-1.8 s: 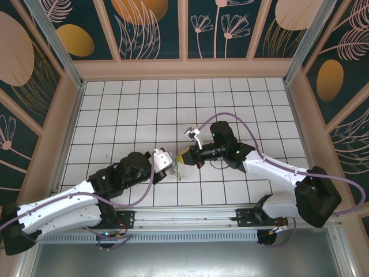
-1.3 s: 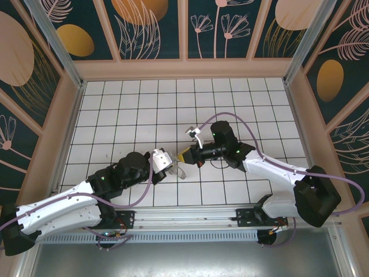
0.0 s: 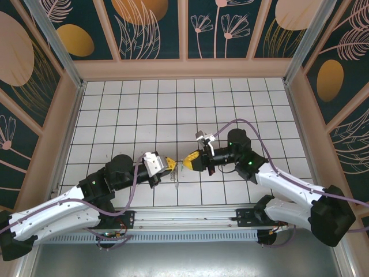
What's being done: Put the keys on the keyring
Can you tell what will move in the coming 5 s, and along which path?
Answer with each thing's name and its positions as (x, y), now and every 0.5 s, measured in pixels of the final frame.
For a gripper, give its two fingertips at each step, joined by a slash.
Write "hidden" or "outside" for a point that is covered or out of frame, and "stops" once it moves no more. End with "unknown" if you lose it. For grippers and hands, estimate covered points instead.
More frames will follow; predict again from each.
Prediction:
metal key holder plate with rings: (175, 176) (176, 175) (178, 175) (178, 173) (178, 171) (178, 174) (178, 176) (179, 171) (179, 161) stops
key with green tag: (182, 165) (179, 165) (179, 164) (185, 159) (195, 157) (197, 163) stops
robot's left gripper: (175, 163)/(175, 163) (176, 163)/(176, 163) (176, 163)/(176, 163) (176, 163)/(176, 163) (175, 161)/(175, 161) (177, 165)/(177, 165) (177, 166)/(177, 166) (179, 164)/(179, 164) (171, 159)/(171, 159) (168, 162)/(168, 162) (166, 165)/(171, 168)
robot's right gripper: (184, 163)/(184, 163) (183, 163)/(183, 163) (182, 162)/(182, 162) (184, 157)/(184, 157) (198, 159)/(198, 159) (199, 163)/(199, 163) (198, 154)/(201, 152) (198, 157)/(203, 151) (201, 153)/(207, 148) (202, 152)/(209, 148) (203, 140)/(211, 137)

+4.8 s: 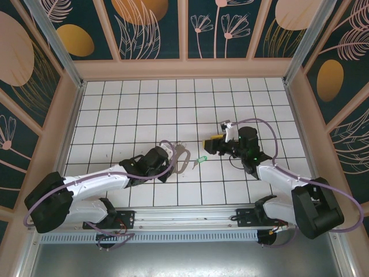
robot's left gripper: (167, 165)/(171, 168) (165, 156)/(171, 159) (164, 149)/(170, 152) (163, 147)/(169, 150) (163, 147)/(169, 149) stops
robot's right gripper: (203, 141)/(211, 138) (195, 132)/(202, 130) (184, 139)/(191, 137) (184, 143)/(189, 142) (183, 143)/(187, 142) (180, 147)/(182, 146) stops

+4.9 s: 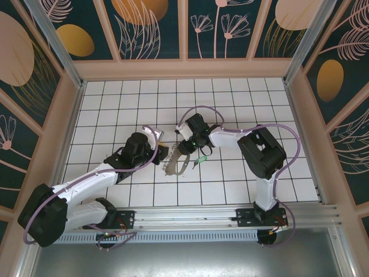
metal key holder plate with rings: (176, 160) (171, 153) (170, 150) stops

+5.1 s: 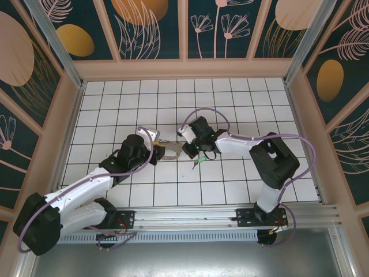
metal key holder plate with rings: (169, 150) (175, 151) (183, 151) (186, 154) (184, 160) (184, 162) (184, 163) (184, 163) (180, 159) (180, 166) (179, 167)
robot's left gripper: (158, 144)/(164, 146) (159, 142)/(165, 145) (166, 143)/(170, 148) (173, 146)/(176, 152) (178, 145)/(180, 152) (181, 144)/(183, 151) (182, 144)/(183, 148) (184, 148)/(184, 148) (181, 148)/(181, 148) (181, 153)/(181, 153) (181, 157)/(181, 157)
robot's right gripper: (185, 149)/(185, 149) (186, 143)/(186, 143) (185, 143)/(185, 143) (186, 144)/(186, 144) (188, 146)/(188, 146) (187, 148)/(187, 148) (187, 148)/(187, 148) (187, 148)/(187, 148) (184, 150)/(185, 145) (182, 157)/(183, 154) (182, 158)/(183, 155)

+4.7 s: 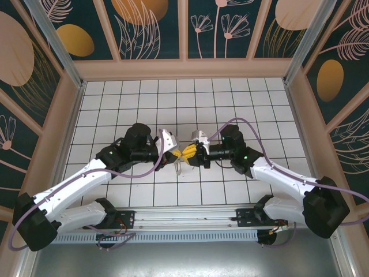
metal key holder plate with rings: (178, 166) (179, 167) (182, 164) (184, 164) (186, 165) (186, 163) (187, 164) (185, 165) (182, 165) stops
robot's right gripper: (183, 158)/(183, 154) (182, 157)/(183, 157) (185, 154)/(185, 154) (189, 149)/(189, 149) (189, 150)/(189, 150) (189, 150)/(189, 150) (189, 150)/(189, 150) (186, 151)/(187, 145) (185, 157)/(185, 152) (183, 156)/(183, 153) (183, 154)/(183, 154)

